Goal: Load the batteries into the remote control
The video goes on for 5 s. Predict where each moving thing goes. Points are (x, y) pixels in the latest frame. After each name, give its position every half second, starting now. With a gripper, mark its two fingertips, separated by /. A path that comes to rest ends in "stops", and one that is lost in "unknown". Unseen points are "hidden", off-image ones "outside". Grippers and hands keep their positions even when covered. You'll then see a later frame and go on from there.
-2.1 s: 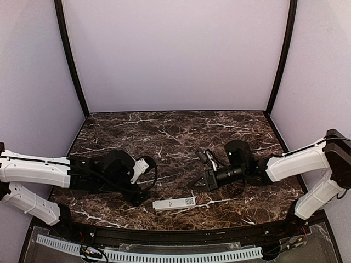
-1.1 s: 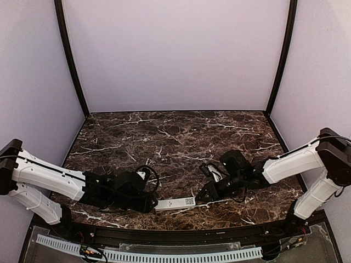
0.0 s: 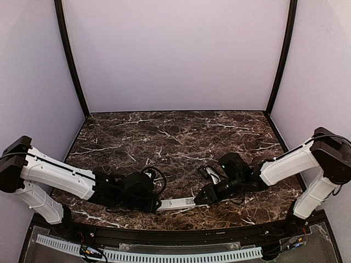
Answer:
robot's left gripper: (153, 202)/(161, 204) (152, 204)/(160, 205) (153, 203)/(160, 205) (154, 204)/(160, 205) (155, 203)/(161, 204) (155, 202)/(162, 204) (149, 185)/(170, 194) (156, 188)/(166, 209) (156, 195)/(160, 217) (157, 201)/(156, 220) (163, 198)/(162, 213)
robot's right gripper: (194, 202)/(199, 201) (194, 202)/(199, 201) (194, 203)/(198, 202) (193, 204)/(198, 203) (192, 205)/(196, 204) (192, 205)/(196, 204) (196, 192)/(202, 191) (207, 174)/(214, 171) (212, 166)/(224, 162) (218, 167)/(230, 163) (218, 169)/(228, 164)

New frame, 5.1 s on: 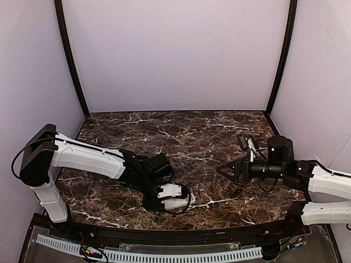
white remote control: (175, 203) (185, 193) (202, 167) (210, 146) (211, 138) (211, 137) (209, 134) (211, 128) (210, 136) (203, 156) (200, 166)
white battery cover: (165, 204) (173, 195) (190, 174) (199, 158) (201, 152) (201, 151) (200, 148) (204, 141) (209, 148) (206, 167) (204, 175)
robot's left gripper: (164, 200)/(163, 212) (169, 197)/(171, 205) (189, 170)/(190, 179) (200, 154)/(199, 163) (202, 147)/(201, 156) (201, 147)/(201, 155) (201, 146)/(201, 155) (184, 133)/(194, 153) (156, 133)/(175, 145) (136, 140)/(157, 145) (135, 146)/(155, 151)
robot's right gripper: (217, 169)/(228, 165) (219, 166)/(229, 160) (225, 156)/(228, 143) (235, 152)/(227, 130) (223, 150)/(215, 130) (213, 146)/(208, 130) (209, 140)/(206, 132) (203, 124)/(204, 120) (209, 136)/(215, 134) (197, 160)/(204, 158) (194, 167)/(201, 165)

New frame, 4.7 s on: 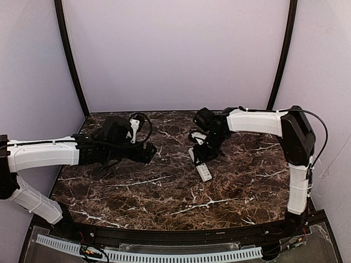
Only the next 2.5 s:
robot's left gripper: (136, 144)/(156, 150) (135, 147)/(155, 152) (134, 150)/(154, 156) (132, 144)/(152, 148) (126, 140)/(145, 141) (126, 170)/(144, 169)
robot's right gripper: (196, 165)/(202, 163) (193, 169)/(201, 166) (185, 169)/(200, 164) (182, 146)/(200, 142) (219, 142)/(235, 140) (225, 167)/(239, 165)

